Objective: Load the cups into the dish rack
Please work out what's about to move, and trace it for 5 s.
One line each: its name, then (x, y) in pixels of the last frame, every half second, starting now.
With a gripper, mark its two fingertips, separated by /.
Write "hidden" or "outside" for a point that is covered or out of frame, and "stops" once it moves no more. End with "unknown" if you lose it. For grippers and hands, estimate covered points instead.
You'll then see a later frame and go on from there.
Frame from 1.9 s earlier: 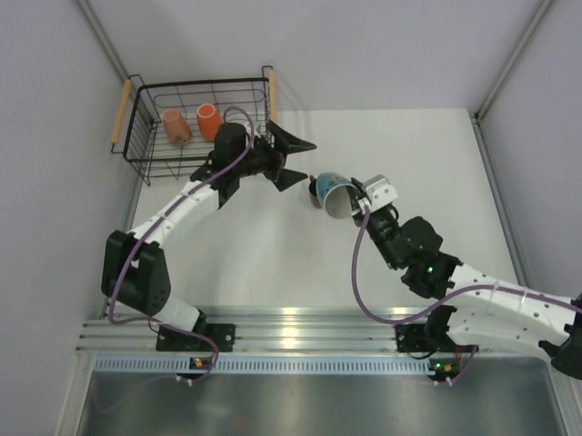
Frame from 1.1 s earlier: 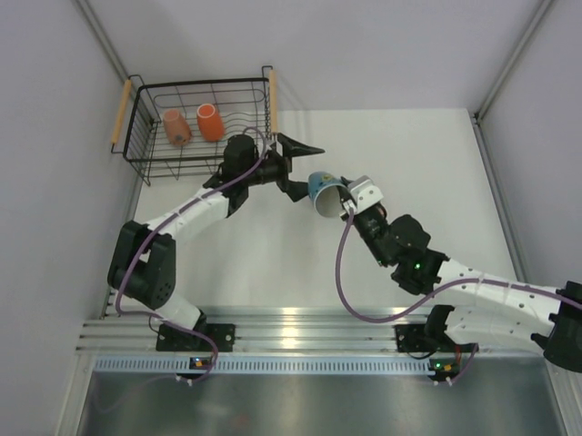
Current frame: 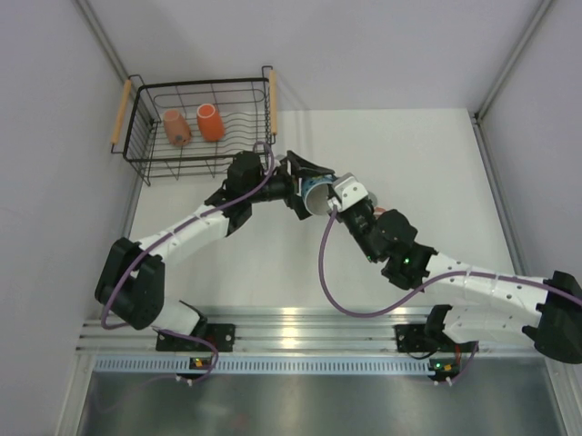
blue mug: (318, 194) (319, 187) (311, 171) (267, 139) (228, 123) (201, 133) hidden hidden hidden hidden hidden
robot's left gripper: (332, 203)/(334, 172) (332, 196)/(330, 166) (323, 172)/(319, 143) (285, 125)/(290, 102) (209, 124)/(230, 107) (187, 141)/(209, 127) (165, 145)/(184, 129) (163, 142)/(179, 127) (161, 144)/(176, 130) (158, 146)/(173, 133) (161, 151)/(177, 140)
robot's right gripper: (327, 177)/(330, 175) (327, 180)/(338, 173) (330, 187)/(347, 178) (344, 193)/(361, 185) (351, 201)/(369, 193) (364, 198)/(384, 191) (365, 202)/(386, 194) (367, 201)/(388, 193) (368, 200)/(391, 192) (371, 200)/(394, 192) (375, 198)/(398, 191)

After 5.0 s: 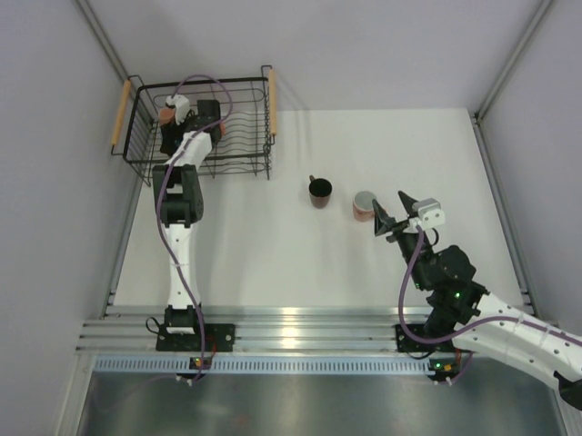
small pink mug: (366, 206) (366, 206) (366, 206) (366, 206) (366, 206) (366, 206) (366, 206) (366, 206) (366, 206) (368, 205) (378, 193)
robot's left gripper: (161, 152)/(177, 140) (161, 154)/(176, 142) (161, 157)/(178, 143) (156, 148)/(173, 131) (159, 120)/(179, 100) (230, 91)/(262, 79) (246, 142)/(276, 141) (250, 168)/(279, 166) (249, 170)/(278, 168) (245, 170)/(274, 168) (239, 171)/(268, 166)
robot's right gripper: (375, 198)/(398, 191) (374, 198)/(399, 191) (374, 198)/(398, 191) (371, 199)/(395, 191) (367, 201)/(390, 192) (370, 199)/(393, 192) (375, 176)/(395, 171) (368, 197)/(385, 194) (365, 201)/(381, 198) (374, 200)/(378, 199) (378, 199)/(381, 198)

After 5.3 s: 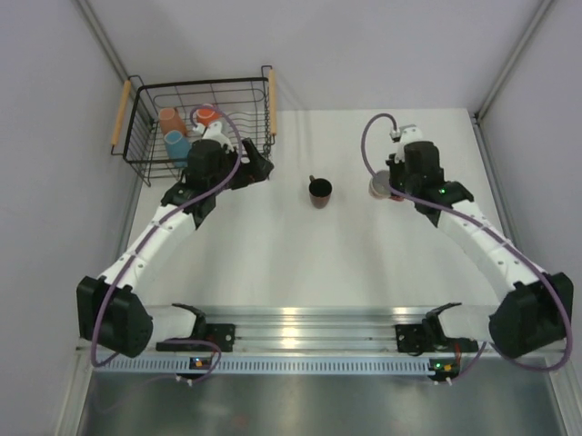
small pink mug: (384, 185) (379, 187) (340, 202) (322, 203) (321, 203) (321, 203) (321, 201) (324, 195) (326, 176) (281, 157) (229, 138)
robot's left gripper: (245, 173)/(271, 165) (277, 187)/(290, 167) (298, 193)/(306, 166) (316, 207)/(323, 176) (331, 213)/(337, 182) (333, 206)/(337, 185) (333, 200)/(333, 180) (334, 193)/(332, 173) (331, 169)/(333, 152) (272, 148)/(283, 134) (202, 130)/(219, 117)
robot's right gripper: (392, 180)/(395, 180) (394, 181)/(397, 180) (344, 190)/(347, 187) (329, 192)/(332, 190) (329, 195)/(332, 192) (329, 193)/(331, 191) (324, 200)/(336, 190) (334, 202)/(350, 191) (359, 204)/(378, 195) (371, 208)/(391, 200) (373, 208)/(395, 201)

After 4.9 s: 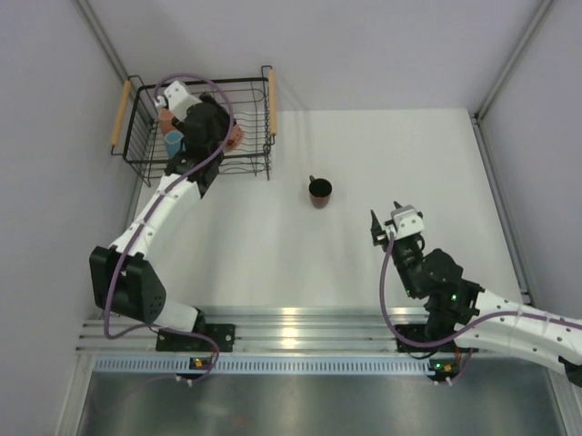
small pink mug: (229, 138) hidden hidden (206, 144) (208, 147) (208, 148) (208, 148) (208, 148) (208, 148) hidden hidden
robot's left gripper: (206, 122)/(222, 109) (194, 126)/(211, 114) (191, 124)/(206, 113) (187, 128)/(201, 119) (189, 136)/(202, 127) (189, 138)/(202, 130) (188, 140)/(205, 131) (187, 142)/(208, 130) (182, 129)/(204, 114) (182, 89)/(211, 71) (221, 98)/(254, 92)
robot's right gripper: (373, 209)/(394, 201) (375, 207)/(398, 200) (380, 202)/(403, 196) (381, 199)/(403, 193) (381, 198)/(403, 192) (382, 198)/(404, 193) (381, 198)/(404, 193) (380, 198)/(403, 193) (380, 199)/(402, 193) (381, 202)/(403, 195) (380, 194)/(404, 188)

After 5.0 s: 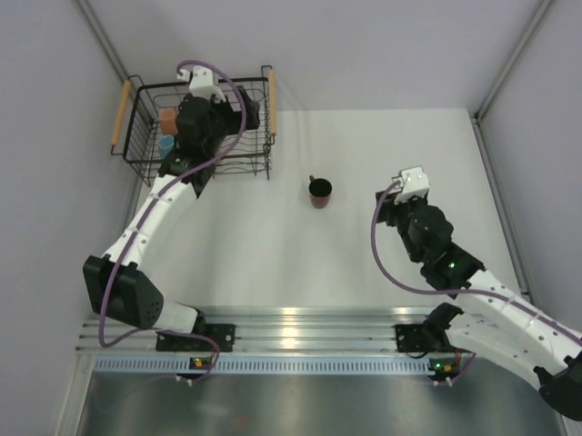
brown mug with black interior: (320, 192) (320, 192) (320, 192) (319, 192) (322, 193) (335, 193) (348, 192) (339, 193) (323, 200) (319, 201) (318, 200)
robot's left gripper: (225, 108)/(256, 103) (211, 135)/(244, 131) (200, 152)/(233, 147) (196, 153)/(230, 149) (194, 157)/(228, 151) (206, 163)/(233, 150) (254, 169)/(270, 148) (292, 189)/(304, 162) (314, 208)/(327, 178) (321, 214)/(334, 182) (326, 207)/(331, 185)
robot's right gripper: (378, 192)/(402, 186) (347, 173)/(364, 168) (326, 187)/(336, 183) (326, 188)/(329, 187) (331, 187)/(332, 187) (355, 171)/(356, 171) (367, 184)/(368, 183) (348, 183)/(349, 182) (329, 186)/(330, 185) (326, 189)/(327, 187) (325, 188)/(326, 187)

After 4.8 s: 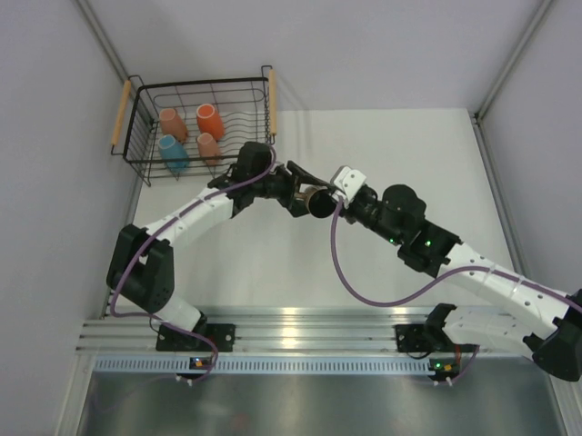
brown mug with black interior: (317, 201) (319, 198) (315, 184) (310, 168) (298, 148) (270, 116) (245, 111) (248, 113) (254, 112) (252, 122) (252, 128)
robot's left gripper: (324, 208)/(330, 186) (330, 202)/(332, 180) (323, 185)/(322, 163) (315, 173)/(318, 153) (303, 151)/(309, 133) (258, 111)/(270, 96) (228, 102)/(244, 90) (234, 103)/(252, 97) (245, 98)/(262, 96) (244, 109)/(261, 108) (248, 115)/(264, 115)
robot's right gripper: (325, 189)/(326, 187) (325, 187)/(330, 181) (330, 187)/(339, 178) (341, 189)/(352, 179) (346, 194)/(357, 185) (350, 198)/(361, 189) (351, 197)/(362, 189) (359, 193)/(370, 186) stops

